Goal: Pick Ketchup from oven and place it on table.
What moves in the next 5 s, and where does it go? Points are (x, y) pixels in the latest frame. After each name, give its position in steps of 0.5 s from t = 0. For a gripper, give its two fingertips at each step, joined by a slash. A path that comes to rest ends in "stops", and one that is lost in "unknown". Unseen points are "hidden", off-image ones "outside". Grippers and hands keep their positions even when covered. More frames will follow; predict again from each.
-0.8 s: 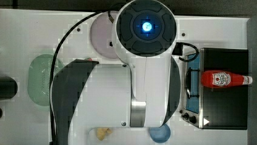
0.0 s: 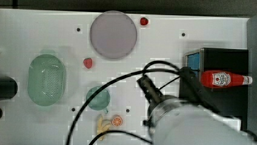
red ketchup bottle: (223, 79) (223, 79) (223, 79) (223, 79) (223, 79) hidden hidden hidden (157, 63) (147, 64) (140, 66)
gripper: (167, 113)/(148, 86) (206, 97)/(200, 72) (231, 102)/(229, 79) (240, 88)/(241, 66) (217, 92)/(217, 72) (217, 87)/(217, 74) (231, 83)/(230, 68) (216, 70)/(210, 51) (133, 62)/(118, 45) (120, 72)/(108, 60) (135, 88)/(126, 77)

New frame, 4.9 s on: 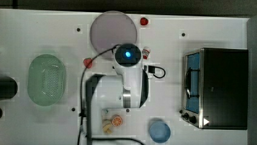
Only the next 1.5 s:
red ketchup bottle: (140, 65) (142, 70) (144, 73) (145, 75)
gripper: (133, 84)/(124, 74) (138, 92)/(131, 83) (140, 87)/(129, 74) (139, 85)/(128, 71)

